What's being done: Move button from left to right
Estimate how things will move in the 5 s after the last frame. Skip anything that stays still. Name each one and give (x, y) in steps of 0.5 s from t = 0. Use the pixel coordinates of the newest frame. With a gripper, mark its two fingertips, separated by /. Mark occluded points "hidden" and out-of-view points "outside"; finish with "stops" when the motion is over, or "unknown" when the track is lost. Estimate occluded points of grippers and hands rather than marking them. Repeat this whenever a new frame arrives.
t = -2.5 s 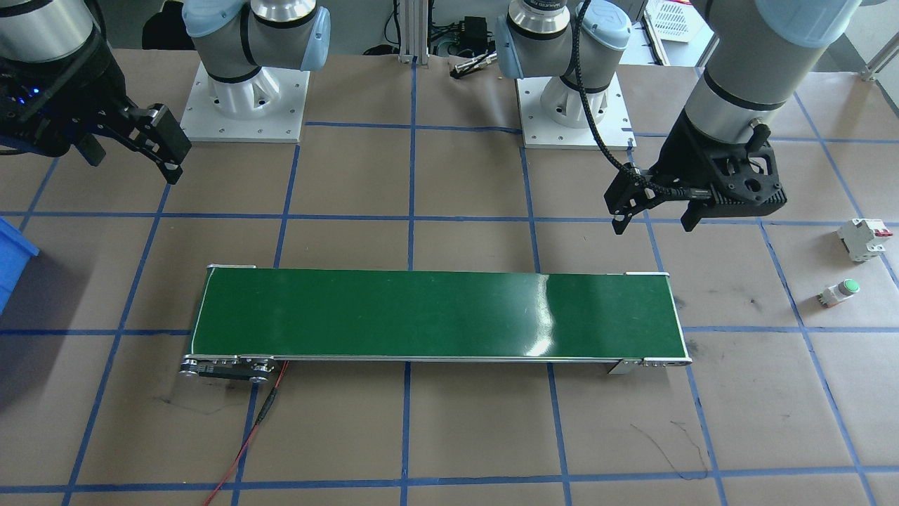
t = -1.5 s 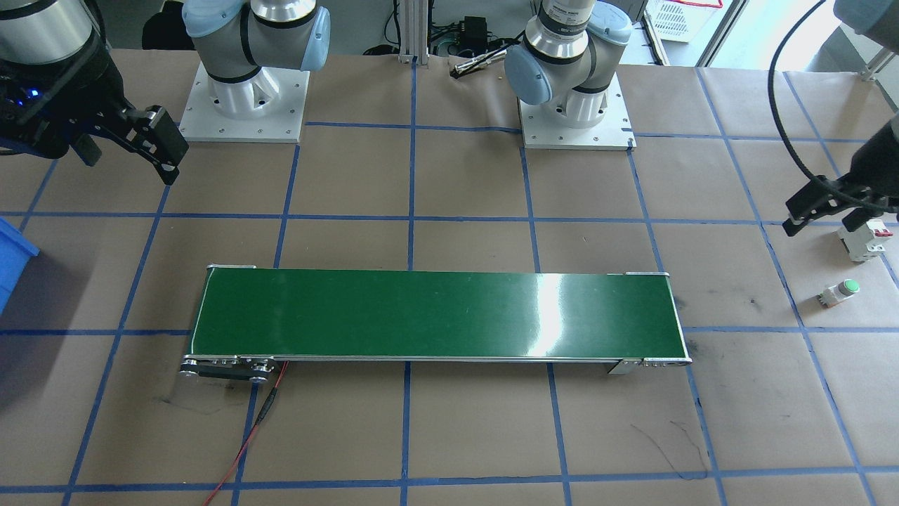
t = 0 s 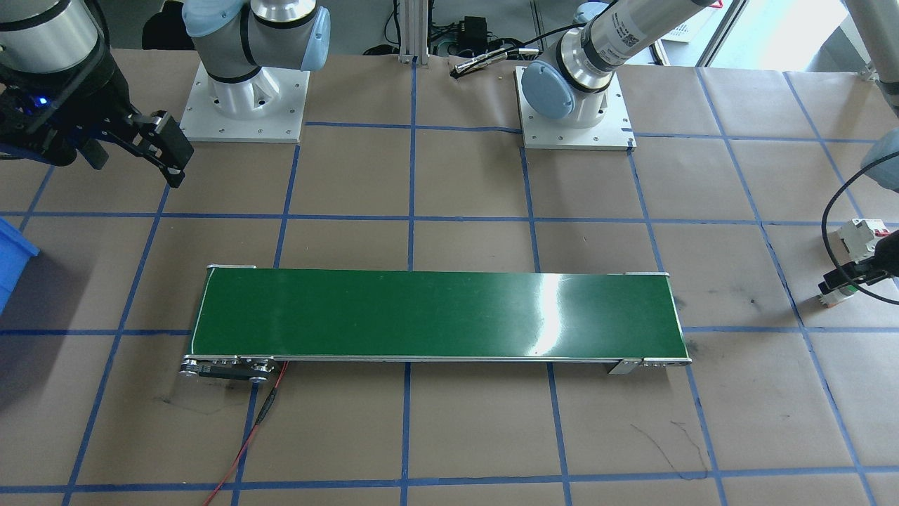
green-capped white push button: (839, 292) (839, 292) (846, 287) (856, 277) (794, 289) (733, 300) (706, 306) (687, 310) (669, 313) (655, 312) (633, 312)
robot's left gripper: (865, 282)/(825, 290) (841, 293)/(827, 296) (831, 296)/(831, 296) (850, 281)/(850, 281) (818, 288)/(818, 288) (727, 303)/(727, 303) (682, 311)/(682, 311) (679, 317)/(679, 317) (669, 316)/(667, 316) (692, 316)/(641, 308) (675, 299)/(621, 288)

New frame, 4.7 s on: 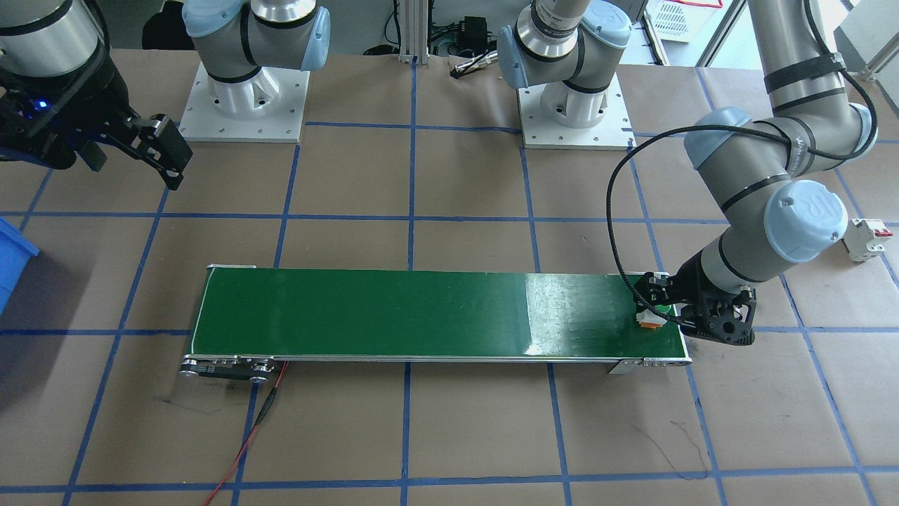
green-capped white push button: (650, 312) (622, 312) (595, 312) (567, 312) (539, 312) (510, 311) (480, 310) (450, 310) (419, 310) (389, 309) (357, 309)
robot's left gripper: (689, 315)/(637, 306) (670, 275)/(615, 266) (695, 237)/(635, 234) (711, 222)/(649, 223) (716, 222)/(653, 224) (717, 222)/(655, 224) (715, 227)/(653, 230) (716, 226)/(654, 229) stops
robot's right gripper: (174, 183)/(102, 165) (174, 184)/(103, 166) (177, 190)/(106, 172) (183, 195)/(113, 179) (211, 206)/(141, 202) (217, 210)/(148, 208) (223, 225)/(157, 222) (249, 249)/(188, 251) (258, 279)/(199, 287) (267, 289)/(209, 299) (282, 296)/(226, 302)

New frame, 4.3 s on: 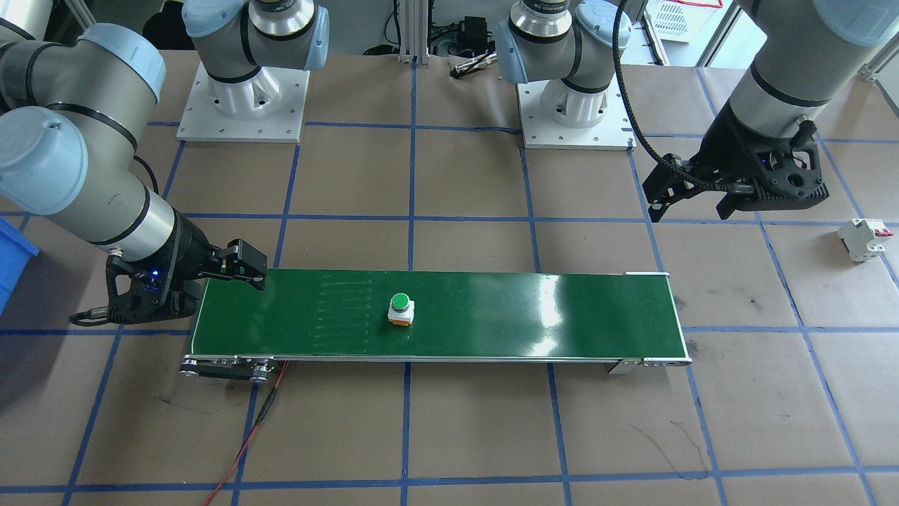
green-capped white push button: (400, 309) (369, 309) (337, 309) (303, 308) (258, 307) (209, 306) (164, 305) hidden hidden hidden hidden
robot's left gripper: (719, 214)/(656, 217) (718, 218)/(655, 221) (721, 222)/(657, 225) (721, 225)/(657, 228) (721, 227)/(658, 229) (720, 231)/(658, 235) (719, 232)/(656, 236) stops
robot's right gripper: (261, 285)/(201, 293) (274, 295)/(217, 303) (303, 299)/(248, 302) (311, 310)/(259, 310) (275, 312)/(272, 312) (239, 318)/(239, 318) (161, 310)/(161, 310) (14, 275)/(14, 275) outside outside outside

